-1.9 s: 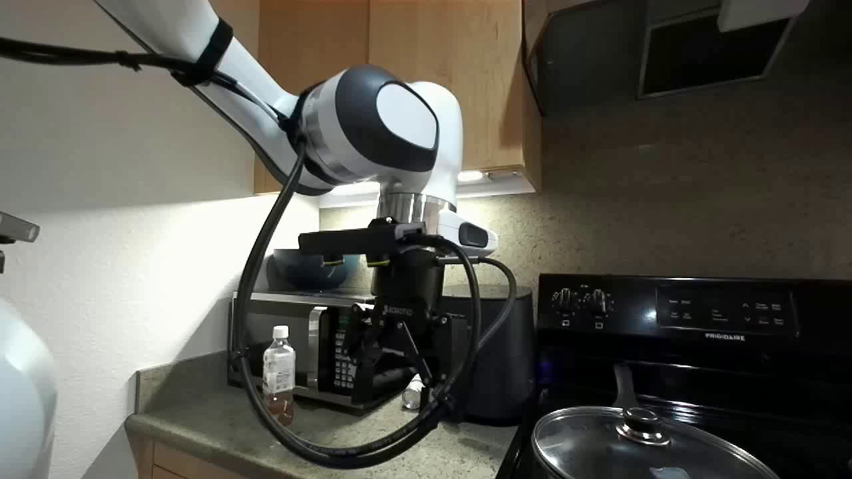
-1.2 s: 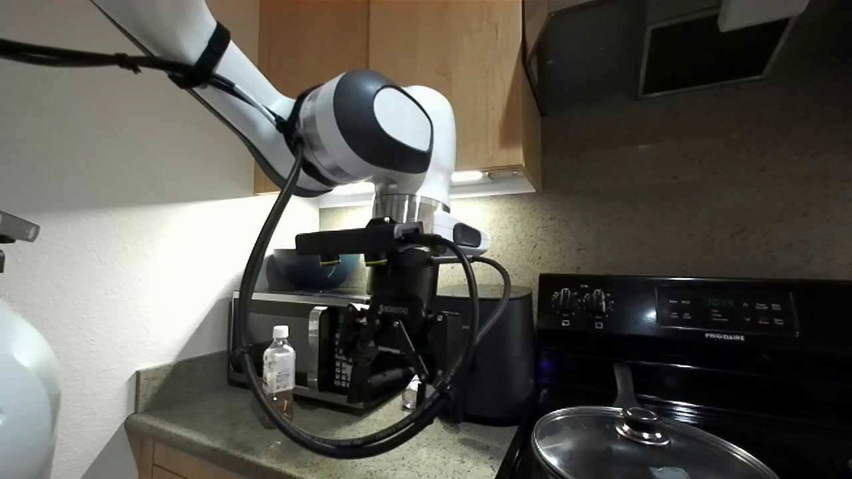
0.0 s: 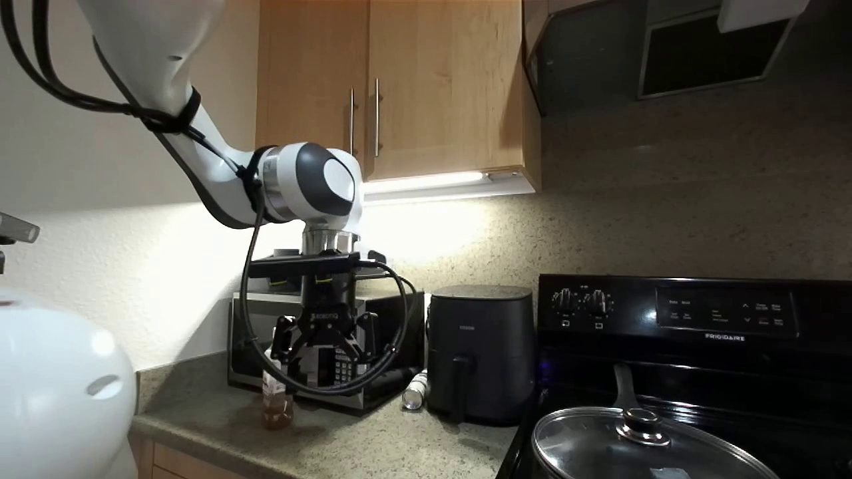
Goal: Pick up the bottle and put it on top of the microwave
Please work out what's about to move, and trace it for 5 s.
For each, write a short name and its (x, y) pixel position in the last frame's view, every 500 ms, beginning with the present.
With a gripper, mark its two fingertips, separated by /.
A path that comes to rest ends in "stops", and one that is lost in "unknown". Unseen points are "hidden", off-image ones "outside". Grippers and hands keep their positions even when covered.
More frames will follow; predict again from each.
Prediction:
gripper: (356, 394)/(297, 395) (348, 367)/(303, 363) (346, 366)/(302, 362) (306, 363)/(263, 360) (291, 362)/(249, 359) (279, 356)/(238, 352) (286, 351)/(245, 349) (294, 344)/(256, 344) (301, 343)/(264, 345) (304, 343)/(266, 345) (295, 346)/(267, 347)

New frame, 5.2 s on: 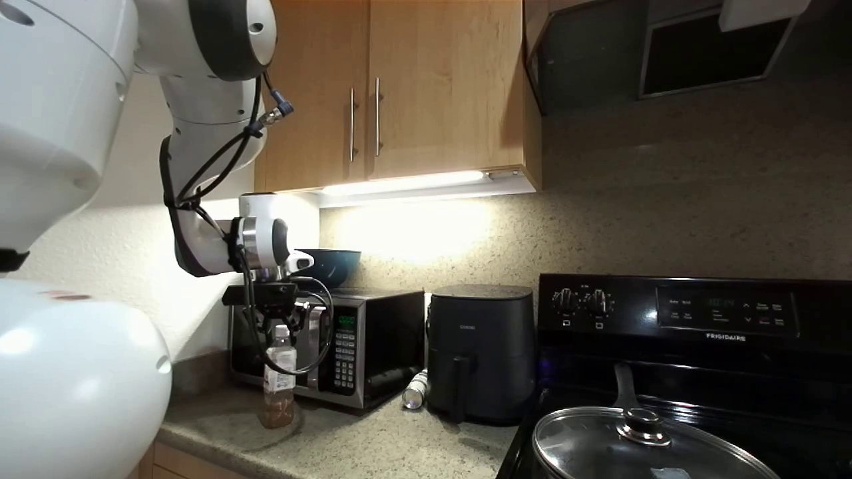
clear plastic bottle with brown liquid: (280, 378) (282, 375) (282, 366) (266, 305) (266, 304) (287, 258) (317, 219) (333, 225) (334, 238) (337, 245) (339, 251)
gripper: (293, 344)/(271, 345) (293, 339)/(278, 340) (290, 326)/(275, 327) (272, 267)/(258, 268) (272, 273)/(258, 273) (283, 223)/(269, 225) (299, 181)/(288, 186) (323, 194)/(312, 198) (330, 207)/(319, 210) (340, 216)/(330, 218) (345, 220)/(335, 221)

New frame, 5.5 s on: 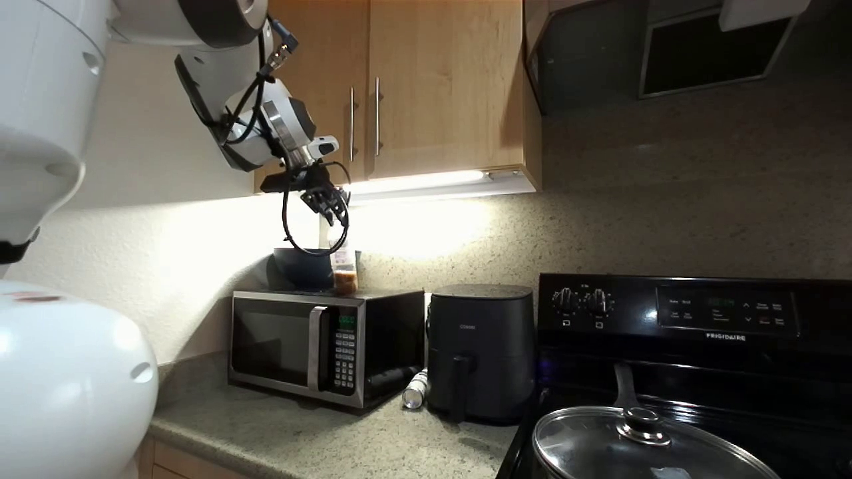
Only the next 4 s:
gripper: (345, 224)/(335, 225) (349, 225)/(340, 225) (351, 225)/(341, 226) (352, 225)/(343, 226) (353, 225)/(343, 225) (355, 217)/(336, 218) (354, 215)/(333, 217) (346, 214)/(324, 217) (339, 204)/(317, 209)

